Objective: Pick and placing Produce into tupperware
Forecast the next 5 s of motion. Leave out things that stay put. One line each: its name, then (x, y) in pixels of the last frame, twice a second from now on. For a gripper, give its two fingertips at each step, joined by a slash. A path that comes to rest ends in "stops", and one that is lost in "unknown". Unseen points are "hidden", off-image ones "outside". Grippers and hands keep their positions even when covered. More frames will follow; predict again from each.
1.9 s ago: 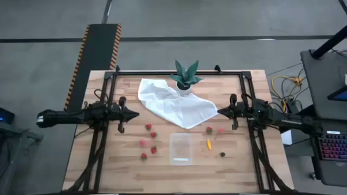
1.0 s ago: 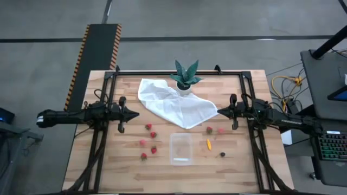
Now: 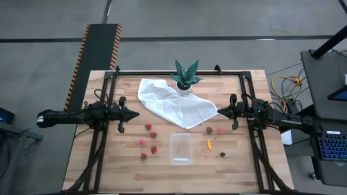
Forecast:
robot's right gripper: (217, 111)/(217, 111) (217, 111)/(217, 111) (217, 111)/(217, 111) (217, 111)/(217, 111) (217, 111)/(217, 111) (217, 111)/(217, 111) (217, 111)/(217, 111) (222, 114)/(221, 111) (221, 127)/(221, 123) (221, 129)/(223, 125) (213, 134)/(215, 130)

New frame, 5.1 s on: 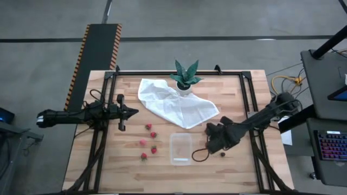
robot's right gripper: (212, 133)/(214, 129) (212, 129)/(215, 126) (209, 133)/(213, 130) (210, 133)/(213, 130) (210, 134)/(212, 131) (210, 134)/(212, 132) (211, 134)/(211, 134) (211, 134)/(211, 134) (206, 131)/(206, 131) (197, 132)/(197, 132) (190, 137)/(190, 137)

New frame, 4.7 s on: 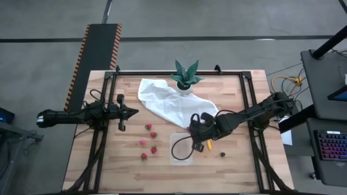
red strawberry: (190, 129) (185, 134) (180, 140) (179, 142) (178, 143) stops
robot's right gripper: (194, 133)/(194, 133) (188, 139)/(188, 139) (185, 143)/(185, 143) (182, 143)/(182, 143) (182, 144)/(182, 144) (180, 146)/(180, 143) (186, 136)/(187, 133) (211, 122)/(213, 119) (220, 125)/(224, 120) (220, 131)/(223, 125) (220, 132)/(223, 127)

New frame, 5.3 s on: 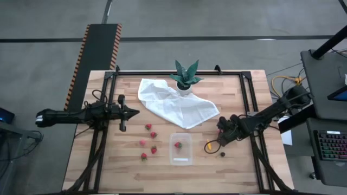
pink raspberry: (221, 131) (221, 131) (214, 131) (204, 132) (195, 133) (179, 137) (176, 139) hidden hidden (176, 140) (176, 140)
robot's right gripper: (219, 133)/(222, 128) (219, 133)/(222, 128) (220, 132)/(221, 130) (207, 134)/(209, 131) (193, 134)/(193, 131) (180, 140)/(180, 137) (177, 141)/(178, 138) (177, 142)/(178, 139) (177, 143)/(177, 138) (176, 143)/(177, 137) (189, 138)/(189, 132)

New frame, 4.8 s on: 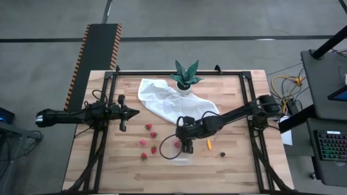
robot's right gripper: (180, 140)/(181, 134) (198, 135)/(200, 129) (205, 135)/(207, 129) (210, 138)/(214, 132) (213, 138)/(217, 133) (215, 139)/(219, 134) (209, 141)/(213, 137) (207, 143)/(211, 139) (207, 144)/(211, 140) stops

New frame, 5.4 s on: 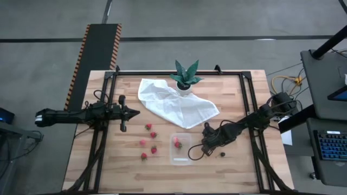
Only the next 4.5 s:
robot's right gripper: (209, 145)/(210, 143) (210, 146)/(210, 145) (209, 145)/(209, 145) (203, 142)/(203, 141) (193, 137)/(194, 136) (185, 135)/(185, 134) (180, 137)/(180, 136) stops

